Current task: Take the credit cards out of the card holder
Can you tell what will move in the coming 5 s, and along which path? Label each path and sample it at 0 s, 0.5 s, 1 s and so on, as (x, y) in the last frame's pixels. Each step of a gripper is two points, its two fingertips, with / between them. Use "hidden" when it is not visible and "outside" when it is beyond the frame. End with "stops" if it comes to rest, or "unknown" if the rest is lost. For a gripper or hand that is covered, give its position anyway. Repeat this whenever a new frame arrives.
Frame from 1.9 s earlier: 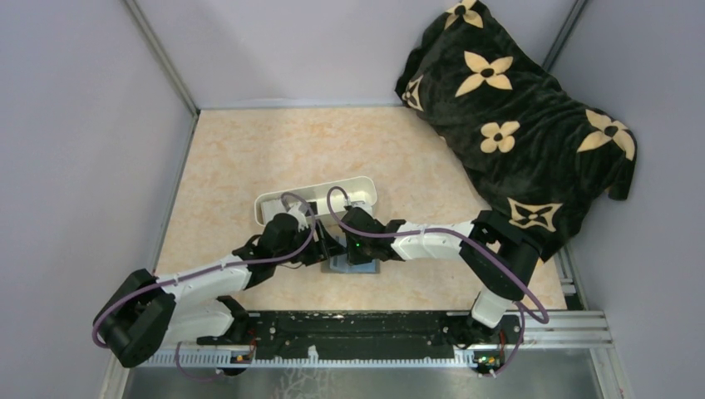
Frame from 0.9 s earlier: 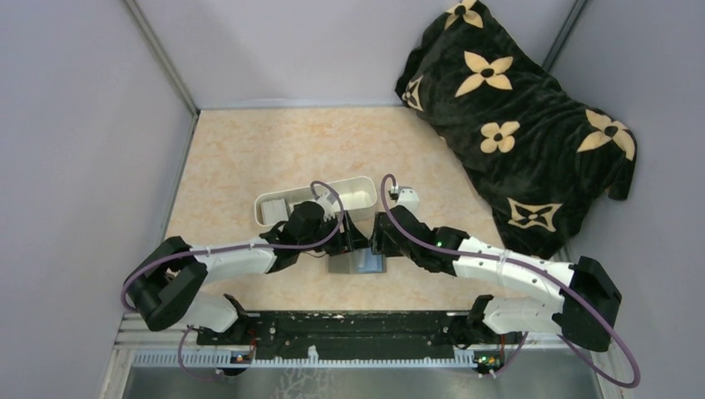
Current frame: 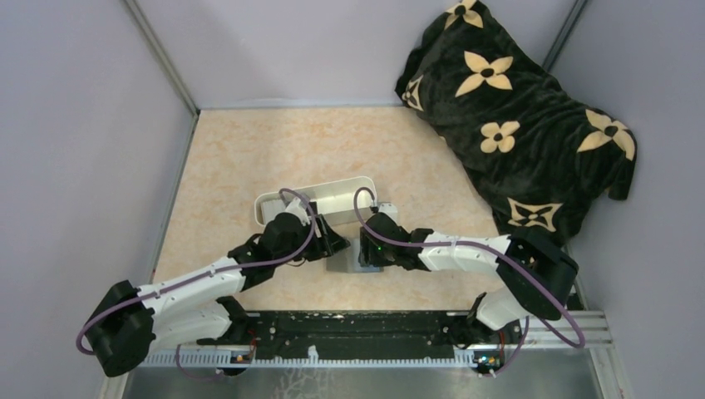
grey and blue card holder: (355, 255) (347, 255) (345, 254) (344, 250) (337, 249) (328, 250) (324, 250) stops
robot's left gripper: (334, 246)/(349, 242) (316, 266)/(332, 262) (316, 265)/(332, 261) (317, 265)/(332, 261) (314, 267)/(329, 263) (309, 265)/(324, 261) (301, 267)/(317, 263) (312, 248)/(327, 245) (319, 250)/(335, 247) (309, 260)/(325, 256) (299, 263)/(316, 258)
robot's right gripper: (360, 258)/(376, 257) (361, 258)/(367, 258) (363, 259)/(363, 259) (356, 256)/(356, 256) (351, 254)/(351, 254) (344, 253)/(344, 253) (341, 253)/(341, 253) stops

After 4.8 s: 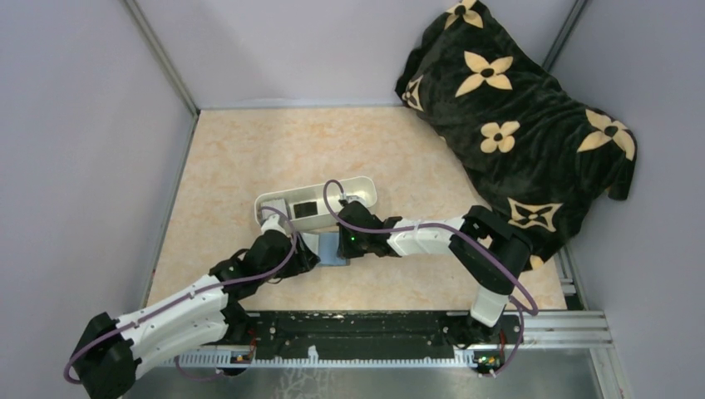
grey and blue card holder: (322, 249) (321, 249) (320, 249) (317, 248) (311, 246) (310, 246) (310, 246) (309, 246) (308, 246) stops
silver credit card: hidden hidden hidden (331, 247) (324, 245) (323, 245) (323, 245) (323, 245) (321, 245) (321, 245) (315, 246)
robot's left gripper: (301, 262)/(318, 258) (298, 267)/(315, 262) (301, 265)/(318, 260) (302, 266)/(318, 261) (294, 269)/(310, 264) (277, 257)/(294, 250) (277, 260)/(295, 253) (286, 259)/(289, 258) stops
robot's right gripper: (338, 254)/(338, 254) (338, 254)/(338, 254) (333, 254)/(333, 254) (325, 251)/(325, 251) (317, 249)/(317, 249) (316, 249)/(316, 249) (316, 250)/(317, 250) (314, 250)/(314, 250) (307, 251)/(307, 251) (301, 255)/(301, 255) (299, 256)/(299, 256)

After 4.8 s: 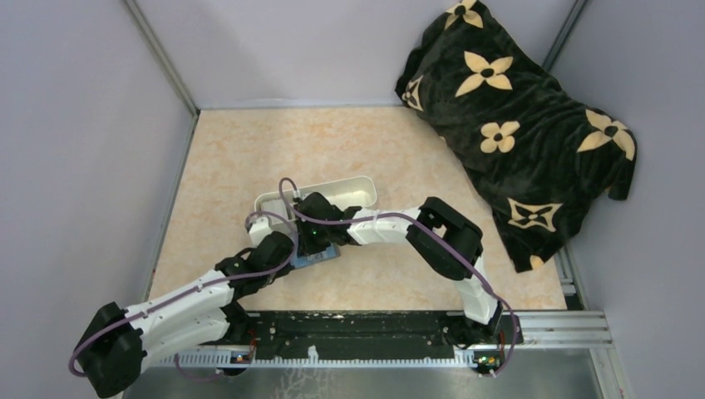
grey and blue card holder: (307, 248) (296, 246) (289, 256) (283, 265) (283, 265) (289, 263) (287, 266) (284, 269) (281, 271) (286, 265) (298, 264)
silver credit card: (321, 245) (302, 249) (298, 256) (294, 261) (294, 260) (302, 258) (299, 261) (296, 264) (294, 267) (295, 257) (305, 253)
robot's left gripper: (289, 261)/(289, 261) (285, 250)/(285, 250) (279, 255)/(279, 255) (278, 253)/(288, 249) (282, 250)/(291, 247) (282, 247)/(291, 244) (277, 250)/(285, 246) (275, 249)/(282, 245) (254, 247)/(264, 240) (257, 247)/(269, 240) (293, 251)/(302, 245)
robot's right gripper: (298, 255)/(298, 255) (291, 253)/(291, 253) (286, 254)/(287, 254) (287, 259)/(287, 259) (292, 259)/(292, 259) (306, 262)/(306, 262) (303, 267)/(303, 267) (293, 279)/(293, 279) (280, 279)/(280, 279) (297, 266)/(297, 266) (308, 263)/(309, 263)

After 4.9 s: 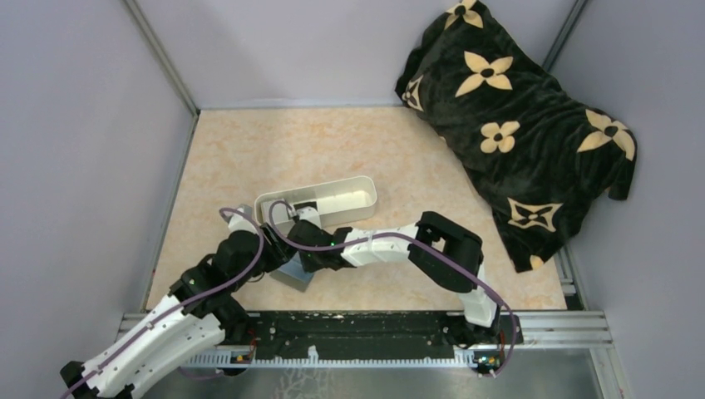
grey and blue card holder: (297, 265) (305, 260) (311, 260) stops
silver credit card: (304, 254) (311, 249) (314, 248) (314, 248) (318, 247) (318, 249) stops
robot's left gripper: (290, 249)/(299, 243) (309, 249)/(313, 245) (293, 266)/(297, 258) (302, 269)/(307, 261) (303, 264)/(307, 256) (303, 263)/(307, 256) (302, 268)/(307, 260) (303, 265)/(308, 257) (304, 265)/(308, 257) (308, 262)/(313, 255) (309, 260)/(313, 254)
robot's right gripper: (307, 263)/(307, 263) (314, 262)/(314, 262) (318, 261)/(318, 261) (321, 255)/(321, 255) (325, 229)/(325, 229) (325, 235)/(325, 235) (343, 254)/(343, 254) (345, 239)/(346, 239) (338, 236)/(338, 236) stops

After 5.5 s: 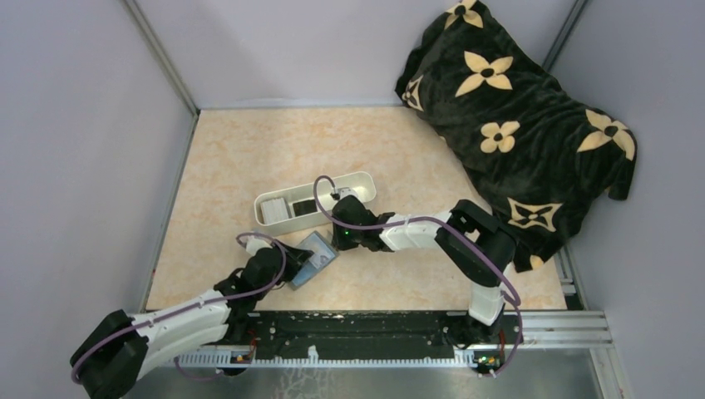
silver credit card: (318, 252) (312, 250) (312, 250) (312, 253) (311, 255) (309, 256) (305, 255) (294, 258) (287, 253) (290, 231) (321, 219)
robot's left gripper: (307, 257)/(311, 251) (309, 248)/(312, 243) (311, 248)/(311, 248) (311, 251)/(311, 251) (310, 254)/(310, 254) (307, 256)/(309, 253) (304, 254)/(304, 254) (296, 257)/(296, 257) (285, 257)/(285, 257) (290, 233)/(290, 233) (320, 221)/(320, 221)
robot's right gripper: (332, 245)/(333, 245) (328, 250)/(328, 250) (328, 250)/(328, 250) (331, 256)/(332, 256) (323, 248)/(323, 248) (321, 256)/(321, 256) (320, 256)/(320, 256) (315, 254)/(315, 254) (311, 253)/(311, 253) (322, 253)/(322, 253) (343, 212)/(350, 208)

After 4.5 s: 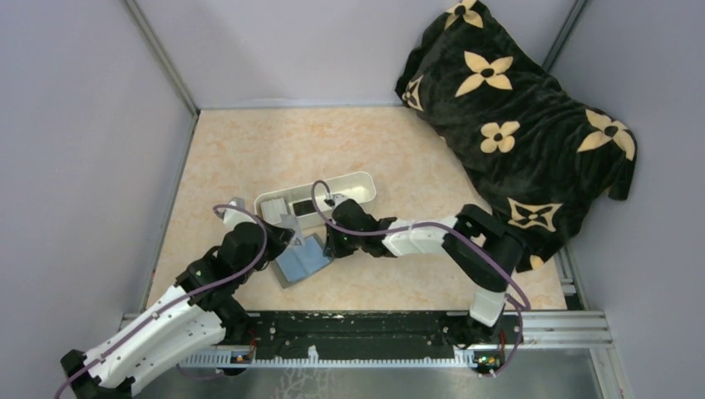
silver credit card: (291, 229) (324, 218) (330, 215) (330, 217) (329, 215) (325, 209) (309, 175) (301, 196) (297, 205) stops
robot's left gripper: (292, 230)/(292, 230) (323, 221)/(323, 221) (330, 217)/(330, 217) (330, 219)/(330, 219) (329, 217)/(329, 217) (323, 216)/(324, 218) (287, 216)/(300, 212) (257, 225)/(280, 214) (254, 228)/(278, 216) stops
robot's right gripper: (324, 252)/(324, 252) (343, 213)/(350, 209) (340, 218)/(347, 209) (337, 219)/(342, 211) (336, 221)/(338, 216) (336, 217)/(336, 217) (310, 176)/(310, 176) (303, 202)/(303, 202) (302, 204)/(302, 204) (303, 206)/(303, 205) (304, 213)/(304, 213)

